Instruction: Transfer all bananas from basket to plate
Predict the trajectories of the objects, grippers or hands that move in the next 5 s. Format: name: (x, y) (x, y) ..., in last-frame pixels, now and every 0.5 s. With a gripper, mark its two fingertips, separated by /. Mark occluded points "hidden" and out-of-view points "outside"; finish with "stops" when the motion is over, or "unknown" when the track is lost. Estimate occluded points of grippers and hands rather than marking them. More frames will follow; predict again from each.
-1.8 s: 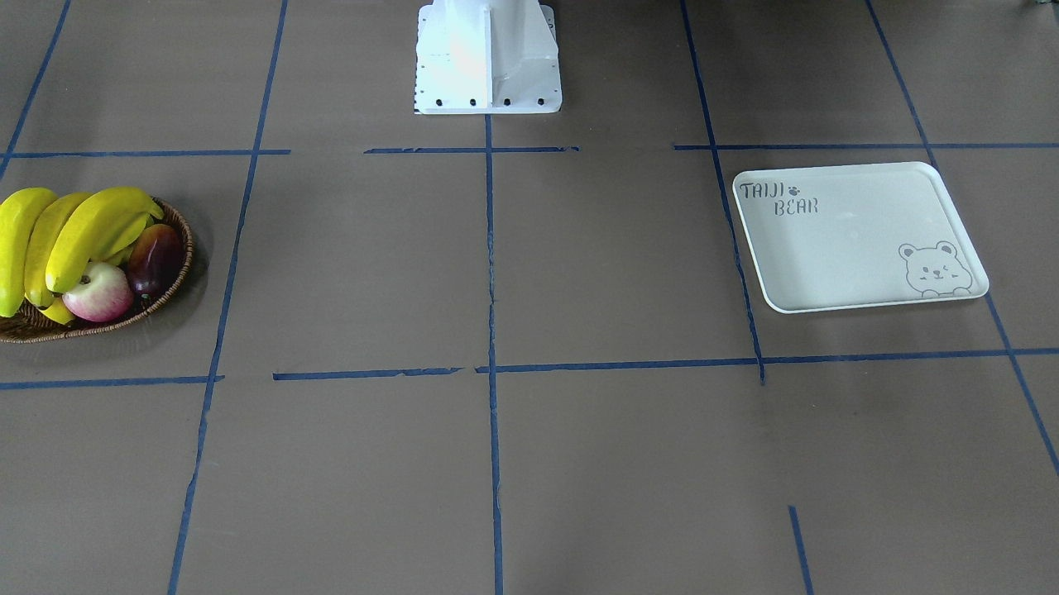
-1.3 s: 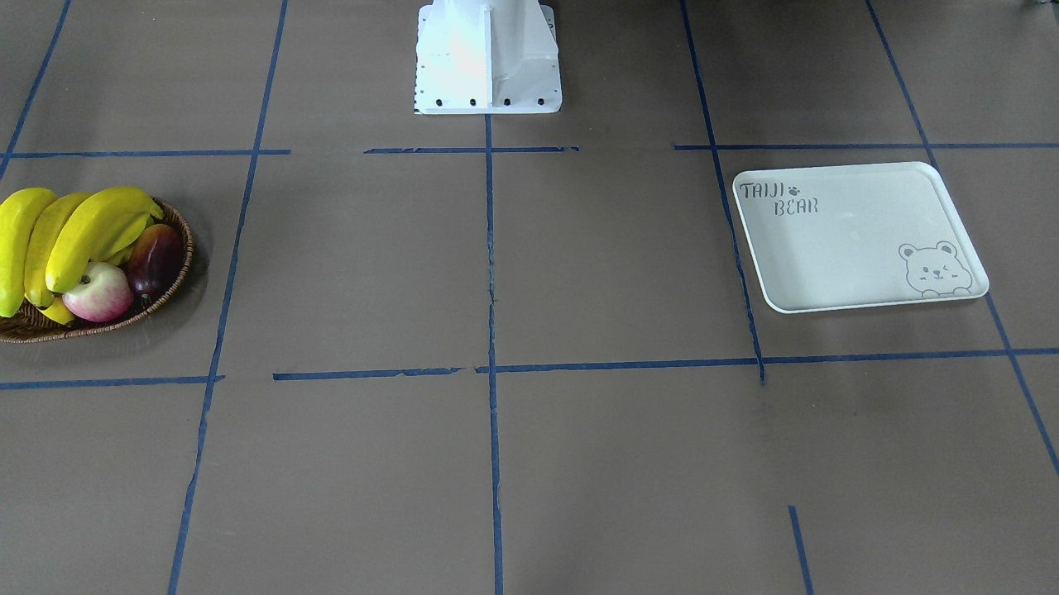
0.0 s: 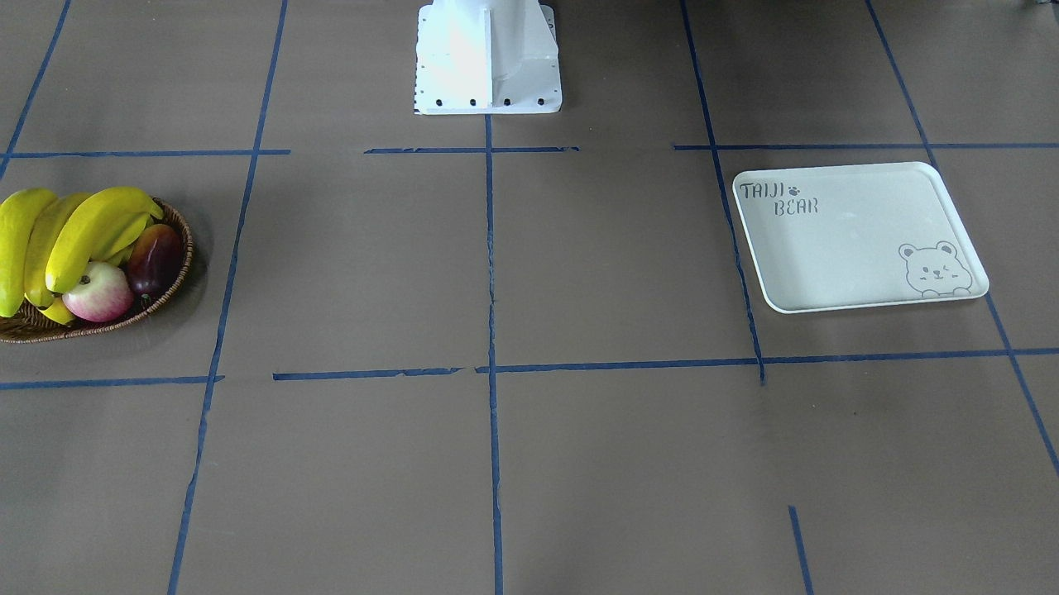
curved yellow banana: (93, 228) (93, 228) (93, 228) (93, 228) (93, 228) (94, 227) (96, 227) (91, 220) (111, 218) (132, 217) (202, 227)
robot's left gripper: outside outside outside outside outside outside outside outside outside outside outside/(1048, 221)
robot's right gripper: outside (27, 243)/outside (74, 246)/(14, 246) (88, 248)/(33, 248) (97, 248)/(46, 248) (102, 249)/(56, 249) (98, 250)/(67, 250) (91, 240)/(61, 241) (100, 222)/(69, 224) (153, 245)/(123, 248) (233, 248)/(203, 253)

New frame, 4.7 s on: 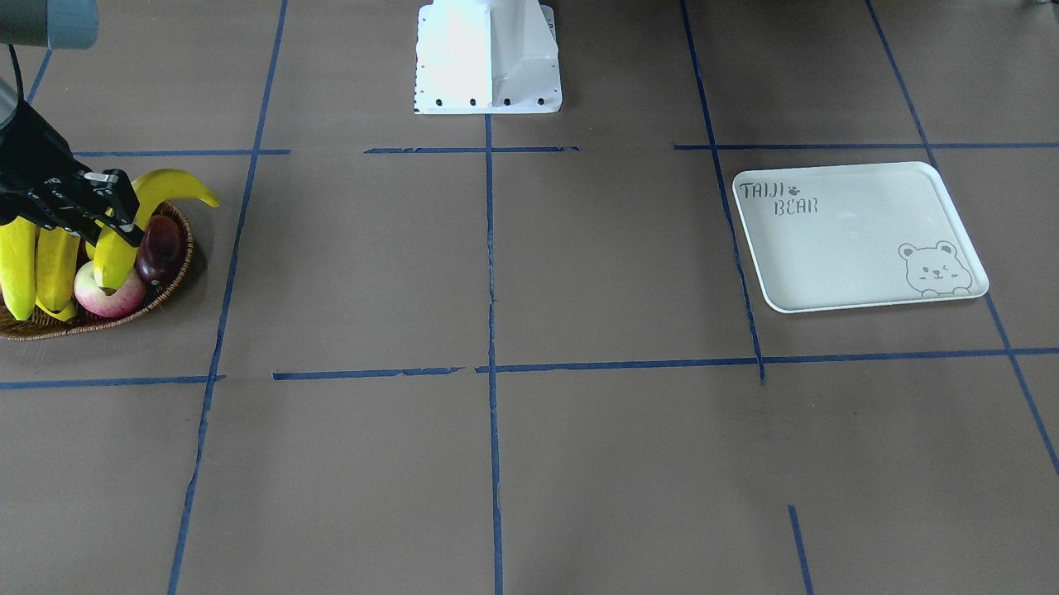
curved yellow banana: (139, 217) (231, 231) (323, 246) (389, 248) (424, 235) (459, 221) (489, 201) (507, 187) (516, 180) (525, 174) (529, 170)
robot's left gripper: outside outside/(1003, 227) (951, 266)/(894, 233) (828, 265)/(779, 225) (753, 242)/(711, 192) (689, 221)/(651, 168) (593, 169)/(565, 106) (564, 164)/(538, 102) (550, 163)/(524, 101) (537, 155)/(512, 94) (531, 151)/(510, 101)
robot's right gripper: (179, 247)/(149, 251) (258, 251)/(229, 255) (335, 267)/(308, 272) (402, 277)/(378, 282) (447, 257)/(423, 263) (468, 244)/(444, 251) (494, 226)/(470, 234) (513, 211)/(490, 219) (530, 200)/(505, 208) stops

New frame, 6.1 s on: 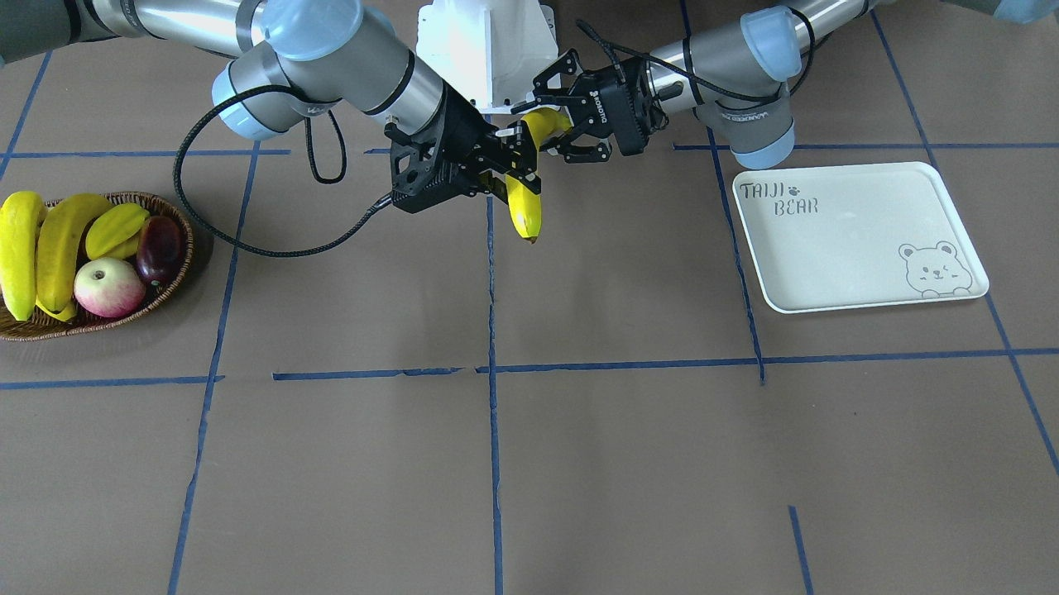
curved yellow banana: (531, 165) (536, 171) (559, 189) (624, 235) (726, 275) (837, 295) (883, 251) (909, 232) (915, 236) stops
robot's left gripper: (528, 147)/(513, 112) (527, 147)/(516, 120) (539, 162)/(526, 137) (618, 214)/(602, 195) (713, 260)/(693, 247) (815, 268)/(791, 259) (874, 208)/(850, 202) (897, 194)/(873, 185) (903, 209)/(881, 197) (908, 213)/(887, 202) (911, 214)/(889, 203)
robot's right gripper: (539, 191)/(514, 200) (549, 188)/(500, 206) (548, 190)/(492, 209) (519, 229)/(462, 242) (477, 259)/(416, 265) (431, 265)/(366, 268) (398, 261)/(331, 266) stops

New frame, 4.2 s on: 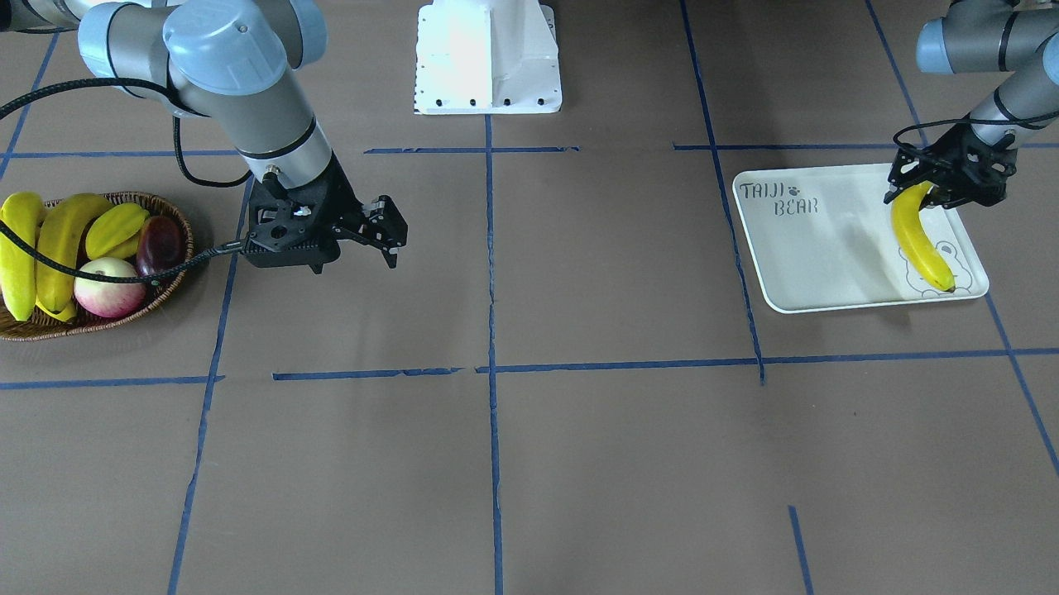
robot's left gripper: (907, 212)/(885, 201) (909, 213)/(888, 203) (915, 214)/(889, 203) (914, 214)/(887, 202) (960, 222)/(908, 203) (957, 229)/(904, 219) (917, 224)/(859, 220) (854, 220)/(796, 217) stops
robot's right gripper: (392, 264)/(325, 269) (394, 262)/(327, 268) (396, 262)/(329, 267) (396, 262)/(329, 268) (373, 267)/(304, 273) (281, 267)/(206, 280) (166, 260)/(89, 282) (52, 242)/outside (14, 216)/outside (41, 210)/outside (43, 207)/outside

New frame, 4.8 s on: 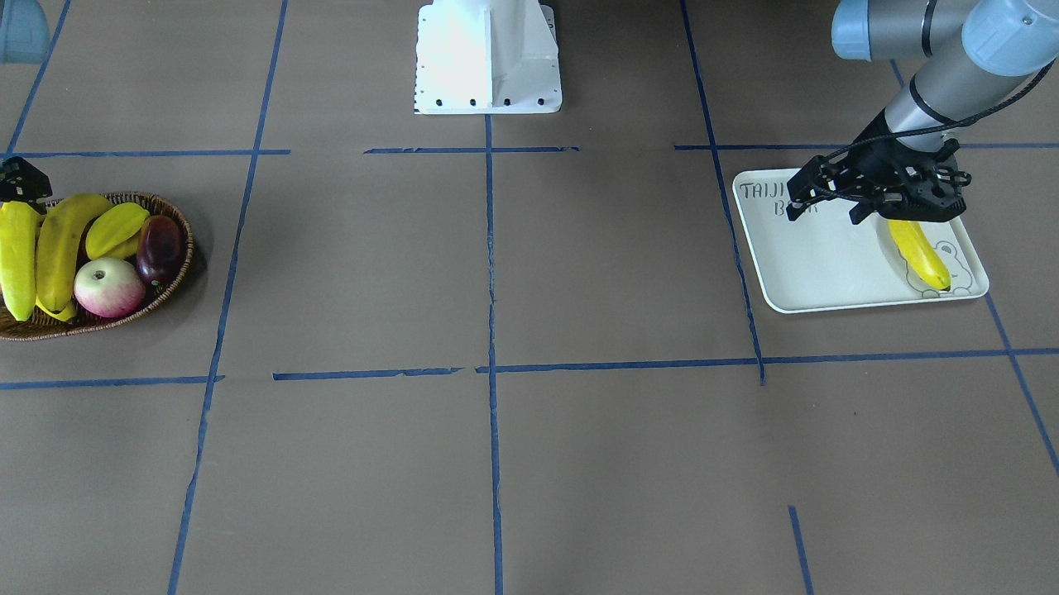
bright yellow banana: (18, 253) (18, 255) (17, 257) (16, 259) (14, 261) hidden hidden hidden hidden (88, 284) (198, 281)
robot's left gripper: (850, 220)/(792, 216) (851, 220)/(793, 216) (852, 220)/(794, 216) (852, 220)/(795, 216) (852, 220)/(794, 216) (852, 220)/(794, 216) (851, 220)/(794, 217) (851, 221)/(793, 217) (849, 221)/(792, 217) (844, 220)/(786, 216) (818, 222)/(761, 220)
robot's right gripper: (42, 208)/outside (44, 208)/outside (41, 211)/outside (34, 214)/outside (32, 214)/outside (29, 215)/outside (6, 212)/outside outside (20, 228)/outside (110, 235)/(77, 245) (247, 237)/(218, 247)

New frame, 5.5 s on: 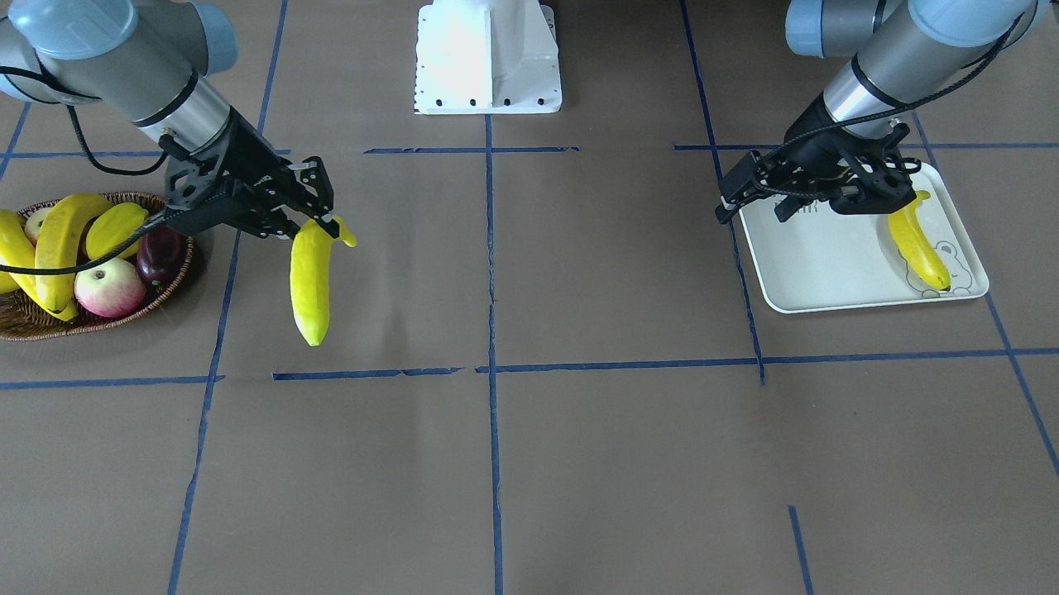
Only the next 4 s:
bright yellow banana: (313, 278) (371, 244) (429, 211) (487, 177) (510, 170) (519, 167) stops
robot's left gripper: (760, 217)/(707, 217) (704, 209)/(658, 204) (649, 199)/(604, 191) (601, 193)/(556, 182) (559, 188)/(512, 175) (537, 187)/(489, 174) (532, 189)/(486, 177) (521, 191)/(490, 184) (517, 192)/(494, 186)
robot's right gripper: (361, 227)/(338, 238) (448, 188)/(427, 201) (489, 151)/(470, 165) (513, 134)/(494, 150) (527, 130)/(508, 146) (534, 126)/(515, 143) stops

